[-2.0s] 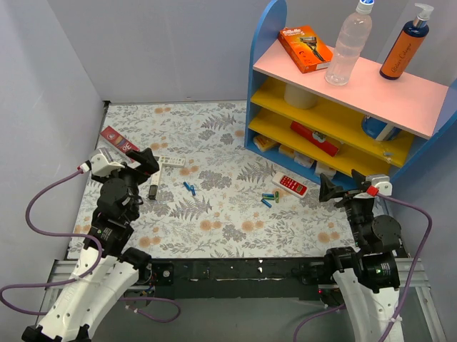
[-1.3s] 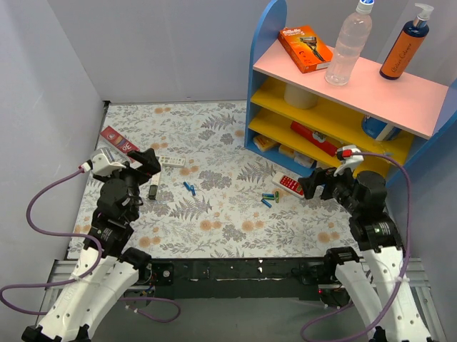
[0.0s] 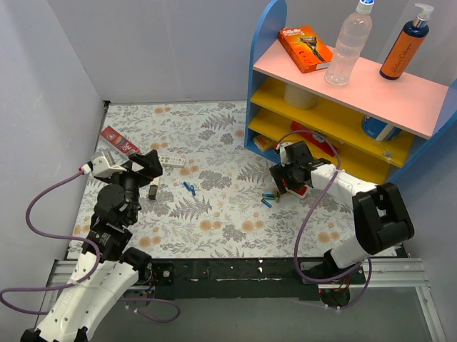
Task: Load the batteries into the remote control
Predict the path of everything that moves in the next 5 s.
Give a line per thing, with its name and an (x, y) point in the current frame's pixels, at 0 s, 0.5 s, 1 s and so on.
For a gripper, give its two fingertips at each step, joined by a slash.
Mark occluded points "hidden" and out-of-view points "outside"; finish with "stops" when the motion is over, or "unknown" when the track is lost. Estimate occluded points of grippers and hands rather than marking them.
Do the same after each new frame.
red and white remote control: (290, 185) (290, 185) (290, 185) (270, 166) (247, 170) (241, 171) (238, 172) (238, 173) (238, 176) (246, 189) (248, 198)
white battery cover: hidden hidden hidden hidden (245, 185) hidden hidden hidden hidden hidden (257, 189)
robot's left gripper: (130, 160)/(154, 149) (131, 160)/(156, 150) (134, 160)/(159, 150) (172, 158)/(193, 159) (212, 176)/(229, 177) (226, 185)/(245, 190) (228, 189)/(248, 195) (231, 191)/(243, 195) (230, 192)/(242, 200) (234, 201)/(245, 211) (220, 190)/(242, 203)
robot's right gripper: (281, 189)/(299, 181) (282, 190)/(295, 182) (288, 191)/(291, 189) (266, 176)/(269, 174) (239, 175)/(242, 175) (232, 176)/(235, 177) (230, 178)/(232, 178) (228, 179)/(234, 180) (232, 176)/(248, 174) (245, 176)/(255, 175) (250, 187)/(252, 186)

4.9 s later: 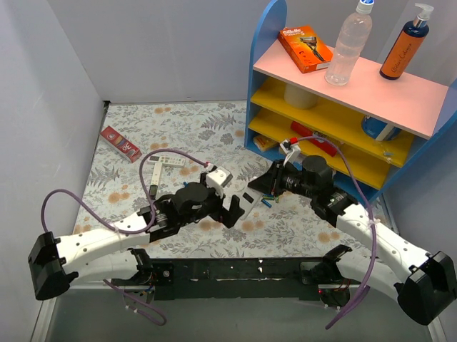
red and white remote control: (248, 198) (248, 199) (236, 202) (230, 198) (228, 200) (225, 201) (220, 208) (214, 214) (209, 217) (210, 213) (209, 213)
white battery cover: (257, 189) (259, 192) (247, 194) (242, 192) (241, 194) (239, 196) (234, 204) (229, 211) stops
robot's left gripper: (224, 195)/(244, 210) (205, 198)/(220, 198) (207, 203)/(219, 197) (207, 206)/(216, 198) (211, 202)/(218, 196) (213, 201)/(214, 199) (208, 207)/(209, 205) (202, 211)/(204, 209) (196, 213)/(198, 210) (198, 208)/(201, 205) (201, 204)/(205, 202)
robot's right gripper: (249, 183)/(251, 182) (254, 185)/(255, 185) (242, 188)/(244, 188) (239, 185)/(239, 186) (236, 188)/(236, 190) (234, 189)/(235, 191) (231, 200)/(233, 205) (231, 207)/(234, 212) (230, 207)/(235, 212) (217, 191)/(222, 191) (218, 205)/(222, 204)

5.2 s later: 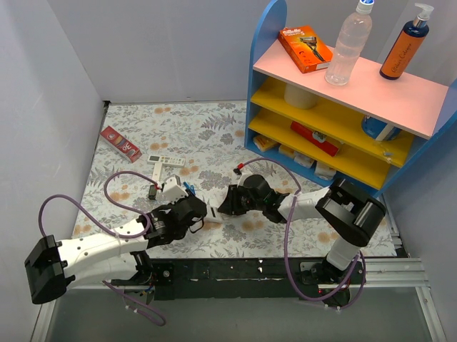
red and white remote control: (208, 212) (203, 213) (209, 210) (215, 208) (218, 206) (219, 206) (220, 207) (217, 208) (210, 210) (212, 205) (212, 204)
robot's left gripper: (200, 205)/(203, 203) (193, 207)/(197, 205) (200, 200)/(203, 200) (205, 199)/(207, 198) (209, 199)/(211, 199) (210, 202)/(223, 202) (216, 203)/(222, 203) (216, 203)/(218, 203) (207, 206)/(208, 206) (207, 202)/(209, 201) (208, 201)/(210, 201)
robot's right gripper: (218, 209)/(222, 208) (218, 209)/(224, 206) (223, 203)/(233, 190) (232, 209)/(236, 203) (235, 202)/(236, 201) (237, 200)/(237, 200) (237, 202)/(237, 202) (235, 202)/(243, 197) (251, 192)/(266, 184) (260, 202)/(267, 197) (264, 204)/(267, 202)

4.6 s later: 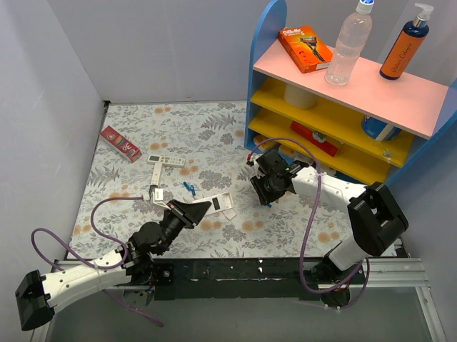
red and white remote control: (212, 204) (212, 204) (213, 204) (214, 203) (216, 199) (218, 197) stops
blue battery: (266, 203) (266, 204) (263, 205) hidden (251, 180) (243, 184) (238, 187) stops
robot's left gripper: (208, 202)/(209, 201) (208, 201)/(210, 201) (208, 201)/(210, 201) (209, 200)/(210, 199) (211, 196)/(212, 196) (216, 194)/(217, 194) stops
robot's right gripper: (262, 203)/(268, 199) (264, 205)/(268, 203) (260, 204)/(263, 202) (254, 199)/(255, 199) (250, 174)/(250, 174) (237, 178)/(238, 177) (236, 183)/(237, 183) (234, 185)/(235, 184) (234, 185)/(235, 185) (233, 186)/(236, 184) (232, 189)/(237, 185)

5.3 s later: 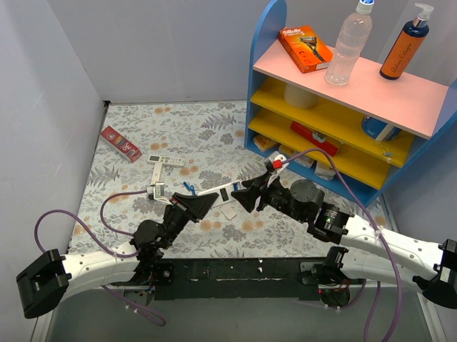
blue battery: (236, 189) (236, 189) (237, 191) (239, 194) (239, 194) (239, 194) (238, 194) (237, 196) stops
robot's right gripper: (232, 191)/(242, 182) (236, 192)/(247, 173) (238, 198)/(241, 176) (239, 187)/(239, 178) (237, 189)/(237, 183) (237, 188)/(237, 186) (236, 187)/(235, 186) (235, 190)/(235, 189) (234, 191)/(234, 191) (233, 195)/(233, 195) (232, 199)/(232, 198)

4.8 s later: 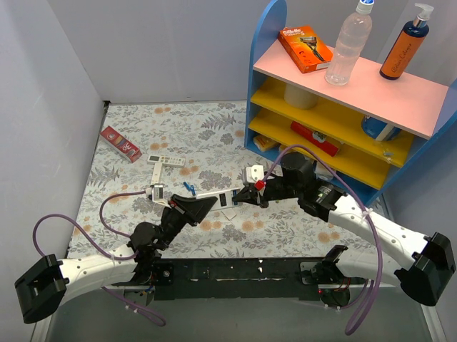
red and white remote control: (218, 200) (215, 200) (207, 201) (205, 202) (205, 202) (205, 202) (206, 202) (209, 199) (211, 197) stops
blue battery: (235, 197) (231, 196) (221, 198) (219, 199) (218, 199) (218, 199) (219, 199) (222, 196) (226, 193) stops
blue battery: hidden hidden (268, 195) (268, 195) (268, 195) (268, 194) (267, 193) (260, 185) (238, 192) (233, 192) (233, 191)
green battery: hidden hidden (268, 199) (268, 199) (268, 199) (268, 205) (268, 216) (268, 226) (268, 233) (268, 232) (268, 226)
robot's left gripper: (216, 196)/(216, 197) (214, 197)/(215, 197) (204, 198)/(205, 197) (200, 199)/(202, 198) (201, 199)/(203, 198) (202, 200)/(204, 199) (202, 199)/(204, 198) (205, 196)/(207, 195) (207, 194)/(209, 193) stops
robot's right gripper: (232, 199)/(232, 199) (233, 204)/(233, 191) (250, 184)/(259, 173) (264, 195)/(272, 189) (268, 198)/(274, 192) (268, 194)/(271, 191) (269, 196)/(271, 193) (263, 188)/(263, 188) (239, 195)/(239, 195) stops

